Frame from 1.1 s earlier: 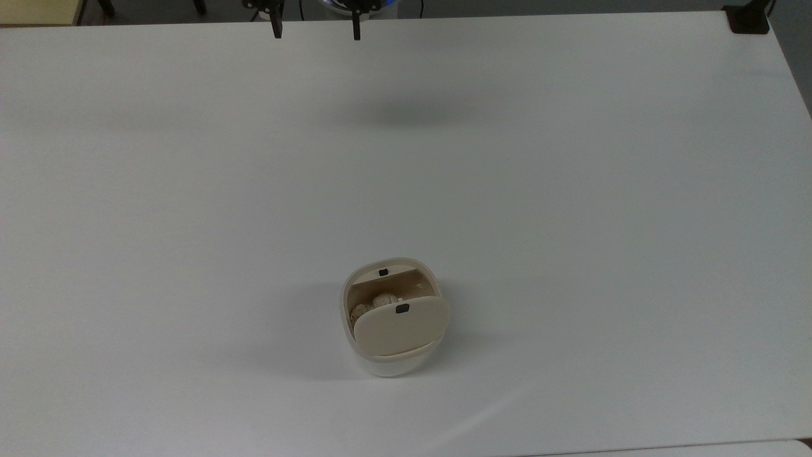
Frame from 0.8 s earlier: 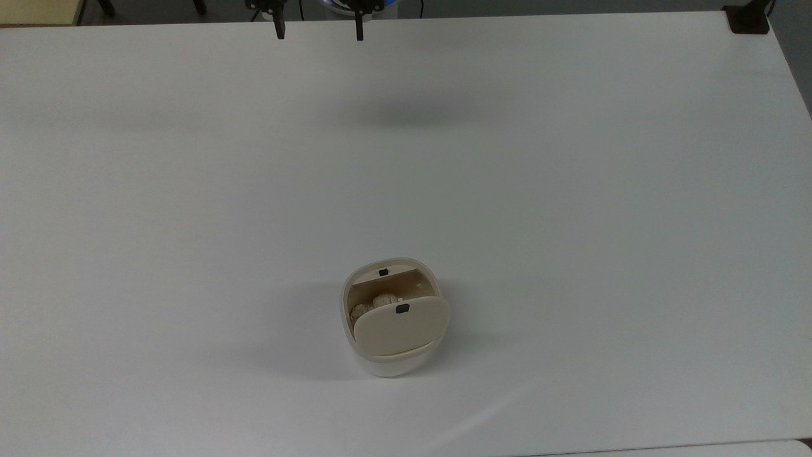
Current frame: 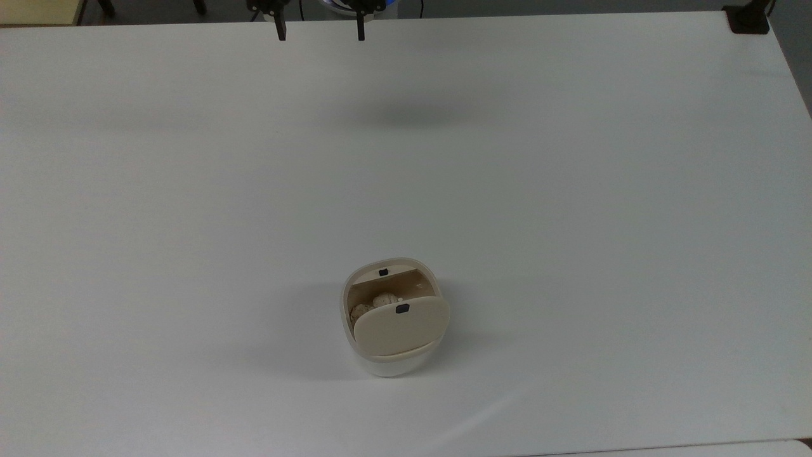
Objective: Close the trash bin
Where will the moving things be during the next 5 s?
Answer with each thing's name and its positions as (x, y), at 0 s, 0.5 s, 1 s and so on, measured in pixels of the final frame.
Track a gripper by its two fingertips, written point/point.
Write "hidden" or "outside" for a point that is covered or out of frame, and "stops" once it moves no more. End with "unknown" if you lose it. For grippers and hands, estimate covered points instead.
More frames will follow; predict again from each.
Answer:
beige trash bin lid: (400, 326) (400, 326) (400, 326) (400, 326) (400, 326) (400, 326) (400, 321) (397, 313) stops
gripper: (287, 39)/(357, 39) (297, 93)/(349, 89) (370, 184)/(371, 184) (401, 242)/(401, 242) (408, 298)/(408, 298) (412, 306)/(413, 306) (406, 307)/(406, 308) (386, 296)/(387, 296) (367, 280)/(367, 280) stops

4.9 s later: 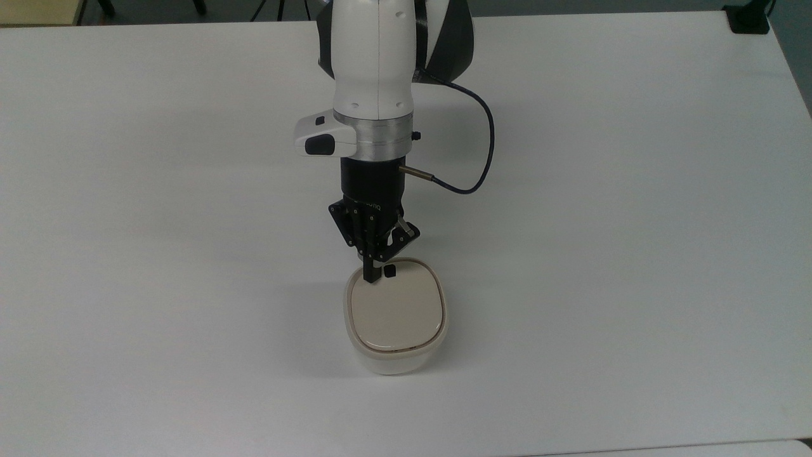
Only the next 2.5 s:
gripper: (372, 279)/(373, 279) (377, 280)/(378, 280) (383, 280)/(383, 280) (383, 280)/(383, 280) (371, 264)/(372, 264) (331, 96)/(361, 109)

